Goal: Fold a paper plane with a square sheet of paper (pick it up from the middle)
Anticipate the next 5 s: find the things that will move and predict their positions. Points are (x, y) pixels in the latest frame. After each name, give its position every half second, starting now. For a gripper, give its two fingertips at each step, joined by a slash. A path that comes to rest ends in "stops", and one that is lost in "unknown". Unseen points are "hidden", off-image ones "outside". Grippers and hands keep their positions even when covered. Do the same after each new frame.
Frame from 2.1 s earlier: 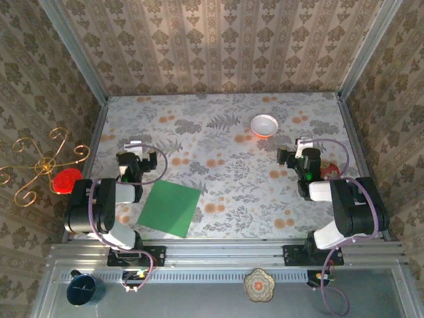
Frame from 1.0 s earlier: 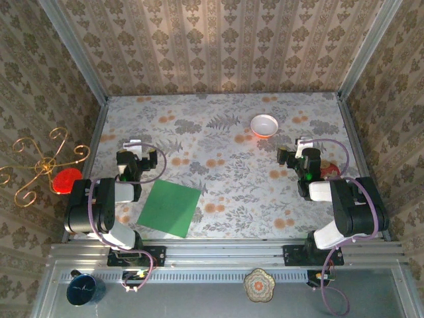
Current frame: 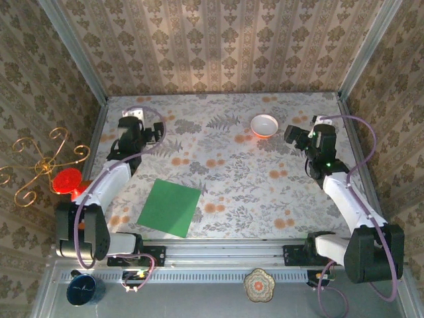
green paper sheet: (170, 207) (170, 207) (170, 207) (176, 199) (191, 177) (198, 167) (198, 166) (208, 166) (218, 166) stops
robot's left gripper: (134, 127)/(158, 125) (155, 141)/(178, 139) (146, 144)/(167, 137) (144, 145)/(165, 138) (147, 147)/(167, 139) (158, 154)/(176, 147) (159, 155)/(176, 149) (168, 158)/(183, 154) (195, 162)/(208, 160) (204, 164)/(219, 162) (204, 165)/(220, 162)
robot's right gripper: (293, 127)/(317, 134) (234, 155)/(256, 151) (202, 193)/(219, 180) (198, 191)/(214, 176) (218, 166)/(234, 153) (209, 159)/(223, 152) (202, 181)/(212, 179) (219, 183)/(229, 178) (233, 166)/(243, 167) (234, 168)/(241, 170) (234, 169)/(241, 171)

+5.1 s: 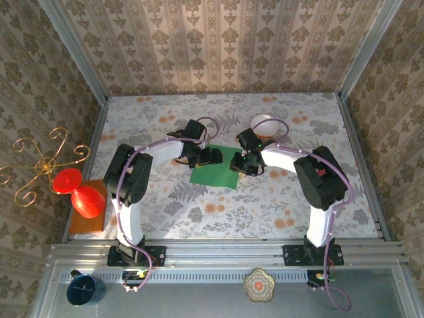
green paper sheet: (217, 166) (214, 164) (212, 163) (212, 157) (218, 140) (218, 142) (219, 143) (223, 146) (231, 146) (228, 163) (228, 173)
robot's left gripper: (204, 165)/(220, 162) (204, 165)/(221, 161) (205, 165)/(217, 163) (205, 154)/(212, 152) (215, 142)/(219, 139) (214, 142)/(218, 140) (213, 145)/(217, 142) (210, 156)/(216, 151) (190, 155)/(203, 144) (184, 160)/(199, 150) (191, 173)/(206, 165)
robot's right gripper: (234, 169)/(240, 170) (228, 167)/(233, 169) (223, 167)/(228, 169) (234, 151)/(243, 156) (226, 140)/(234, 147) (225, 140)/(230, 145) (226, 140)/(228, 144) (228, 149)/(229, 149) (233, 139)/(233, 139) (218, 151)/(219, 151) (222, 163)/(222, 163)

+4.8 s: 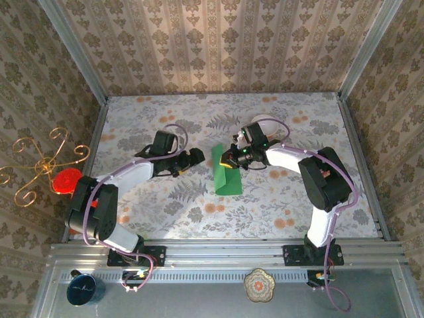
robot's left gripper: (188, 168)/(203, 159) (201, 174)/(216, 169) (192, 173)/(207, 165) (192, 177)/(207, 170) (204, 175)/(217, 170) (212, 174)/(222, 171) (212, 174)/(220, 172) stops
robot's right gripper: (221, 162)/(221, 162) (226, 165)/(226, 166) (215, 159)/(215, 159) (219, 166)/(219, 167) (226, 169)/(226, 170) (229, 166)/(230, 167) (232, 168)/(234, 170) (242, 158)/(248, 162) (243, 164)/(249, 167) (242, 165)/(248, 168) (238, 169)/(241, 171)

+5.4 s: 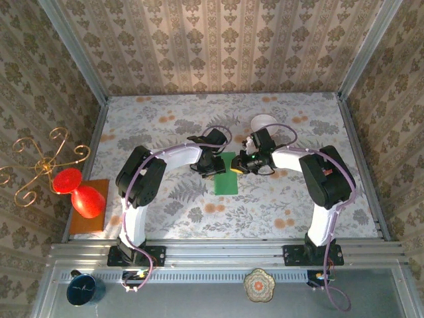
robot's left gripper: (211, 177)/(221, 175) (211, 177)/(221, 175) (211, 167)/(221, 165) (225, 165)/(228, 164) (229, 171)/(230, 171) (223, 175)/(223, 175) (211, 175)/(211, 175) (225, 165)/(226, 165) (216, 168)/(217, 168) (218, 161)/(218, 161) (220, 161)/(221, 161)

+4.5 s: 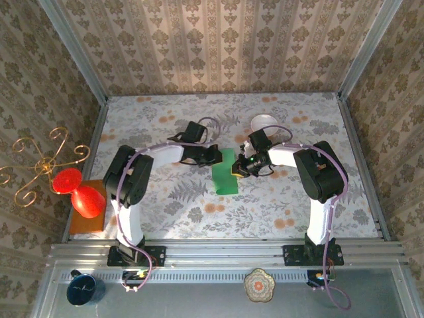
robot's left gripper: (222, 161)/(222, 161) (219, 160)/(219, 160) (210, 152)/(210, 152) (221, 155)/(222, 155) (203, 149)/(204, 149) (227, 170)/(227, 170) (222, 181)/(222, 181) (210, 185)/(211, 185) (221, 171)/(222, 171) (207, 182)/(207, 181) (222, 182)/(222, 182)

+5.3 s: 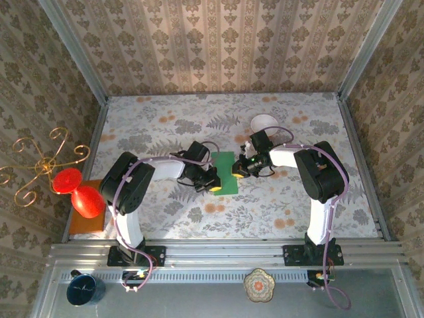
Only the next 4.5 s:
robot's left gripper: (220, 188)/(220, 188) (211, 193)/(211, 192) (220, 189)/(220, 189) (211, 196)/(211, 195) (213, 173)/(215, 171) (218, 164)/(222, 162) stops
robot's right gripper: (234, 175)/(235, 176) (234, 175)/(235, 176) (234, 175)/(235, 176) (234, 174)/(235, 175) (233, 167)/(238, 168) (245, 174)/(254, 178) (245, 174)/(253, 178) (242, 182)/(250, 187) (238, 185)/(241, 187) (237, 185)/(240, 187)

